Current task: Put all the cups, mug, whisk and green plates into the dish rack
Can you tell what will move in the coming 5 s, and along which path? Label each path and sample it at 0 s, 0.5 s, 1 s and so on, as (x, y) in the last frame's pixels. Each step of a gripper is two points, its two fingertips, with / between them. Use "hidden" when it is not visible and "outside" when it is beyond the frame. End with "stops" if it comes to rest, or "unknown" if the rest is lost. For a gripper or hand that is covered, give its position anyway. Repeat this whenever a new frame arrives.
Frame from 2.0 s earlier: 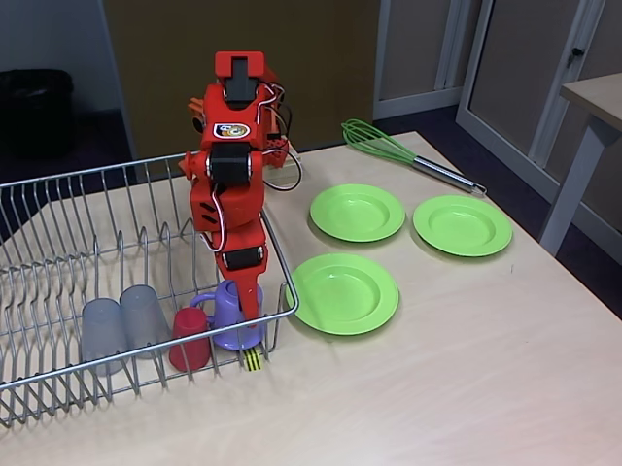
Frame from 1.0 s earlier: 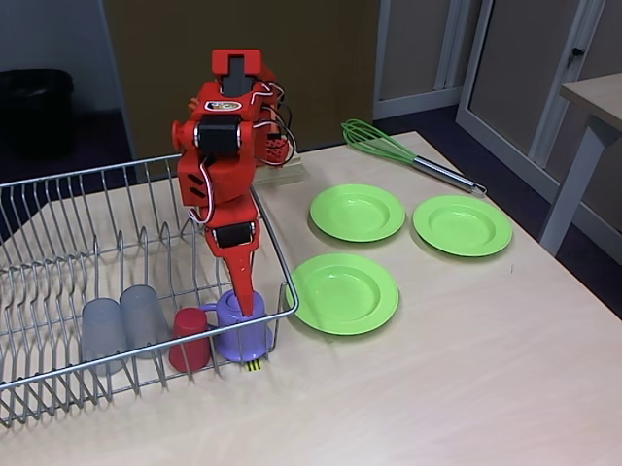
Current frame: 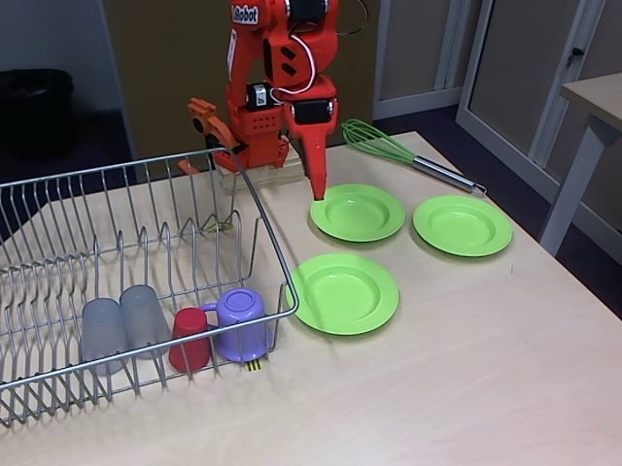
green whisk with metal handle: (406, 156) (406, 156) (406, 156) (406, 156) (406, 156) (406, 156) (409, 156) (416, 154) (424, 151) (431, 148) (398, 149)
gripper: (310, 174)/(319, 201) (399, 152)/(396, 174) (449, 149)/(438, 171) (469, 150)/(455, 171) (454, 149)/(435, 167) (437, 159)/(419, 173) (430, 167)/(422, 173) (435, 164)/(433, 166) (460, 146)/(459, 148) (458, 149)/(459, 152) (428, 147)/(431, 149)

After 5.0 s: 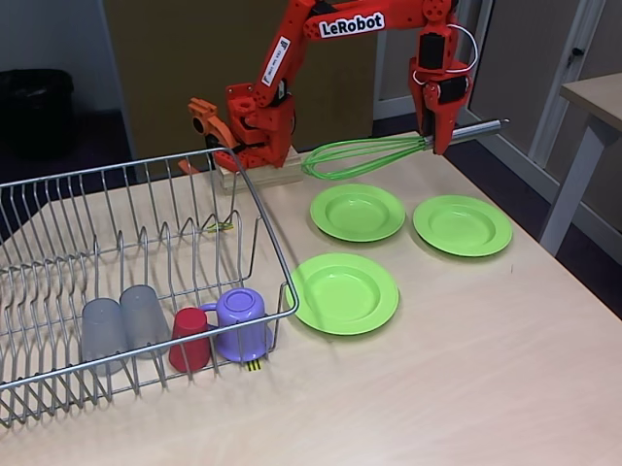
green whisk with metal handle: (398, 149) (319, 158) (208, 166) (125, 211) (93, 264) (108, 297) (114, 317) (113, 330) stops
translucent grey cup: (104, 336) (104, 336) (104, 336) (104, 336) (104, 336) (103, 338) (99, 343) (95, 350) stops
translucent grey cup: (145, 321) (145, 321) (145, 321) (145, 321) (145, 323) (145, 331) (144, 336) stops
gripper: (428, 147)/(431, 149) (358, 155)/(361, 157) (256, 168)/(258, 169) (147, 204)/(148, 207) (131, 266)/(132, 270) (141, 295)/(142, 300) (151, 305)/(154, 317) (155, 308)/(161, 324) (159, 263)/(166, 278) (236, 198)/(243, 211) (293, 215)/(303, 230)

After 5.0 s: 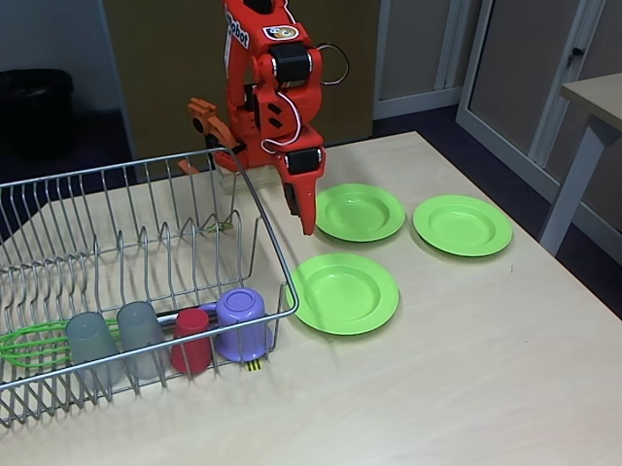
green plate: (342, 294) (342, 294) (342, 294) (344, 298) (345, 299) (346, 282) (357, 264) (368, 240) (378, 213) (242, 183) (140, 195)
gripper: (293, 215)/(303, 230) (309, 230)/(319, 250) (310, 251)/(320, 273) (315, 266)/(323, 285) (317, 274)/(318, 278) (330, 247)/(331, 249) (350, 221)/(350, 221) (360, 196)/(360, 196) (368, 168)/(368, 168) (250, 134)/(250, 134) (150, 151)/(150, 151)

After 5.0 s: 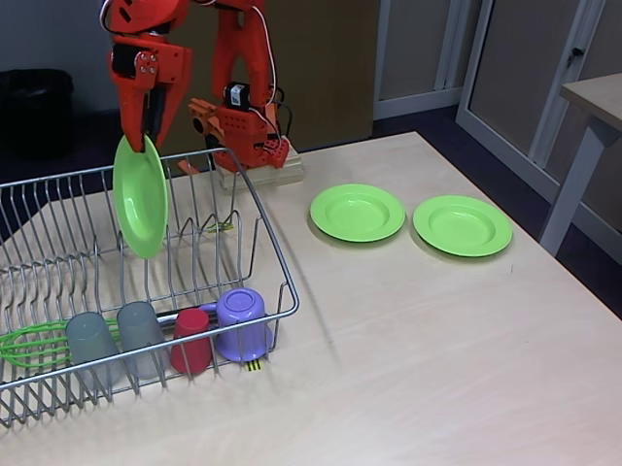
green plate: (140, 195) (112, 220) (110, 249) stops
gripper: (150, 151)/(150, 151) (118, 176)/(118, 176) (113, 206)/(111, 207) (128, 217)/(115, 226) (131, 197)/(119, 205) (175, 167)/(169, 171) (270, 163)/(270, 164) (336, 189)/(338, 201) (364, 203)/(355, 222) (361, 224)/(350, 244) (349, 234)/(340, 250)

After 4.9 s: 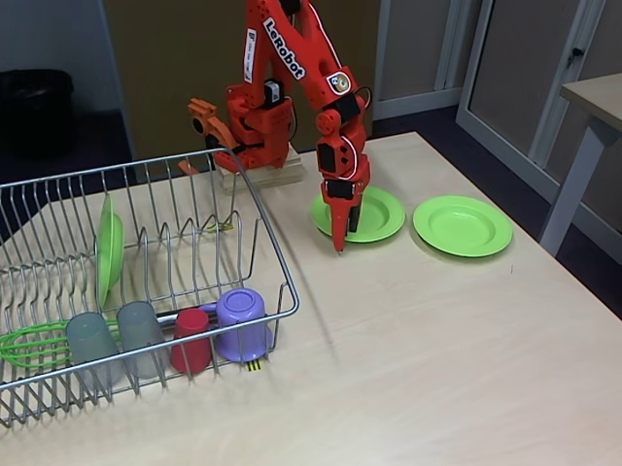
green plate: (358, 213) (360, 214) (346, 211) (348, 208) (350, 206) (350, 207) (352, 199) (343, 176) (294, 165) (212, 180) (159, 210)
gripper: (351, 232)/(340, 250) (343, 238)/(338, 246) (334, 229)/(332, 232) (338, 208)/(338, 209) (349, 199)/(349, 200) (353, 188)/(353, 188) (354, 171)/(354, 171) (357, 139)/(357, 139) (299, 119)/(299, 119) (207, 139)/(207, 139) (150, 170)/(150, 170)

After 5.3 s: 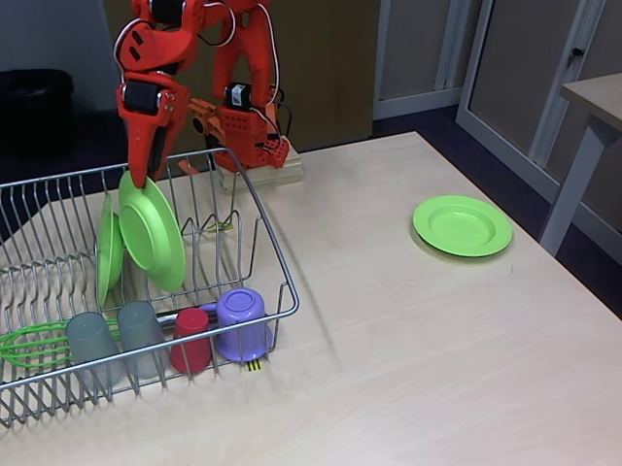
green plate: (152, 231) (150, 244) (141, 245) (133, 243) (142, 243) (148, 249) stops
gripper: (143, 187)/(143, 187) (153, 201)/(153, 201) (131, 204)/(131, 204) (144, 206)/(131, 208) (154, 194)/(138, 197) (182, 169)/(168, 169) (290, 176)/(286, 178) (382, 198)/(376, 209) (437, 209)/(424, 228) (447, 233)/(429, 255) (452, 245)/(442, 256)

